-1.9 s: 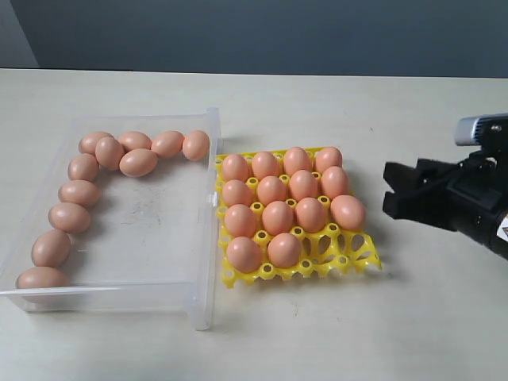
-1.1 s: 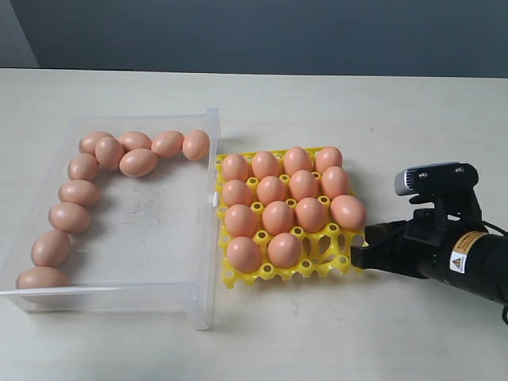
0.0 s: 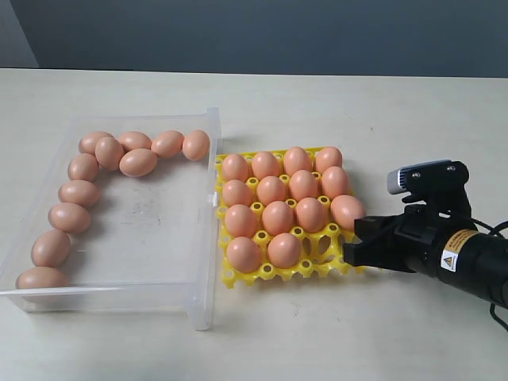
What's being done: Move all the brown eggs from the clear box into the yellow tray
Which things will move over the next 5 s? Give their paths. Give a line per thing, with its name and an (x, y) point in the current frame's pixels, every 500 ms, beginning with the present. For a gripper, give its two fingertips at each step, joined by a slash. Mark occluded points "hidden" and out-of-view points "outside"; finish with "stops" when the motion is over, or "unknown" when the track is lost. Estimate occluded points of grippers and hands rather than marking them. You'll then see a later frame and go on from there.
brown egg: (42, 283) (42, 283) (42, 283) (42, 283) (42, 283) (42, 283) (42, 283) (42, 283) (42, 283) (60, 277) (79, 272)
robot's right gripper: (358, 225)/(368, 223) (335, 218)/(366, 212) (339, 224)/(339, 224) (346, 174)/(346, 174) (220, 122)/(220, 122) (126, 150)/(153, 131) (107, 190)/(126, 172) (60, 234)/(71, 220) (20, 267)/(45, 239) (19, 272)/(45, 242) (36, 271)/(36, 270)

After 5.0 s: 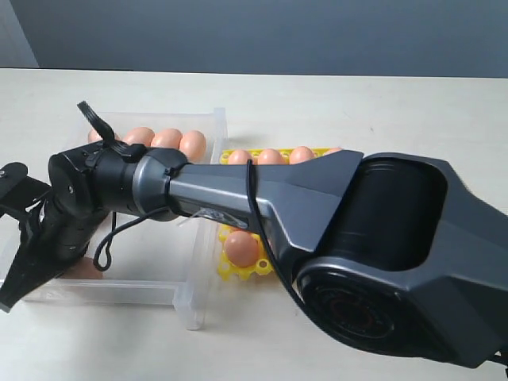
brown egg: (79, 272) (75, 263) (99, 263) (101, 264) (118, 259) (125, 228) (193, 78) hidden hidden (317, 238) (317, 243)
robot's right gripper: (36, 271)/(36, 270) (37, 254)/(37, 254) (39, 271)/(66, 236) (57, 275)/(75, 251) (92, 275)/(124, 236) (105, 245)/(128, 212) (155, 74)/(195, 40) (313, 200)/(355, 187) (331, 218)/(369, 206) (291, 214)/(326, 200) (307, 217)/(341, 205)

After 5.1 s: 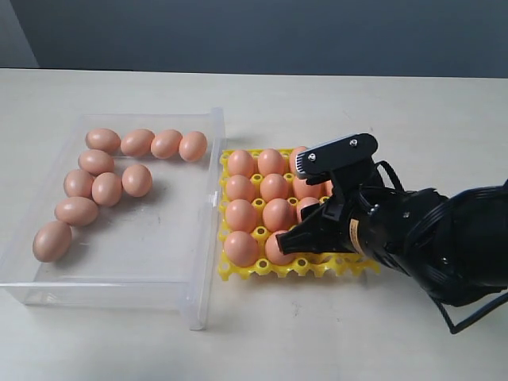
robot's right gripper: (305, 219)/(339, 207) (301, 224)/(335, 212) (290, 221)/(323, 208) (290, 221)/(323, 208) (287, 222)/(327, 205) (286, 212)/(331, 194) (254, 153)/(304, 137) (116, 134)/(154, 123) (62, 176)/(93, 169) outside outside

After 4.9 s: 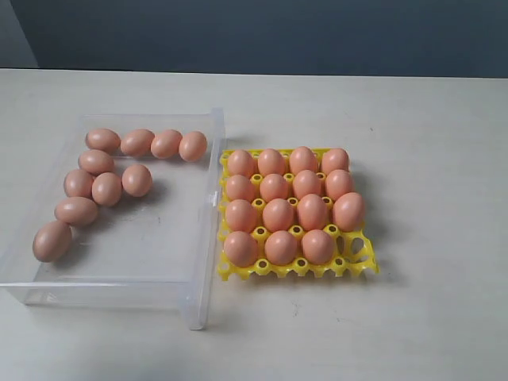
brown egg: (136, 180) (136, 180) hidden hidden hidden (136, 180) (137, 177) (138, 175) (136, 175) (128, 156) (139, 70)
robot's right gripper: outside (79, 2)/outside outside outside outside (115, 134)/(129, 127) (119, 184)/(141, 174) (122, 177)/(153, 165) (117, 179)/(147, 168) (108, 155)/(140, 144) (118, 68)/(156, 55)

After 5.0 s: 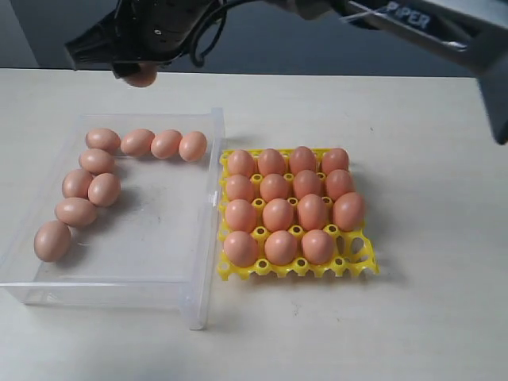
brown egg: (317, 247) (317, 247) (317, 247) (306, 243) stops
brown egg: (139, 70) (289, 112) (375, 174) (336, 228) (347, 236) (356, 245) (354, 258) (314, 223) (273, 189) (320, 135) (191, 124)
robot's right gripper: (118, 68)/(156, 55) (257, 81)/(296, 59) (359, 192)/(400, 184) (329, 246)/(364, 235) (313, 221)/(350, 213) (353, 253)/(392, 247) (340, 262)/(377, 256) (348, 239)/(385, 227) (260, 193)/(297, 187) (302, 136)/(342, 135) (125, 247)/(167, 226)

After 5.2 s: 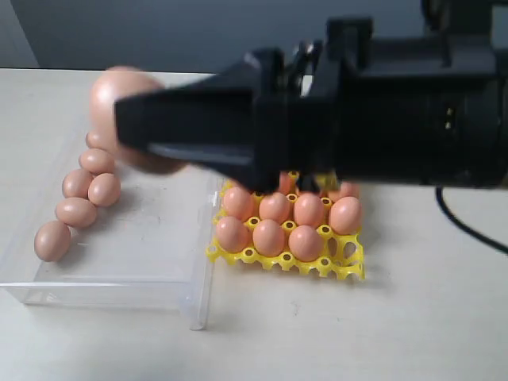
brown egg: (140, 120) (332, 61) (393, 160) (351, 209) (274, 194) (320, 205) (355, 229) (357, 237) (347, 237) (340, 238) (340, 239)
robot's right gripper: (119, 109)/(171, 106) (331, 37)/(373, 47) (381, 180)/(418, 180) (327, 232)/(360, 231) (252, 226)/(286, 215) (301, 232)/(336, 212) (353, 245)/(387, 236) (341, 242)/(376, 231) (327, 243)/(360, 233) stops

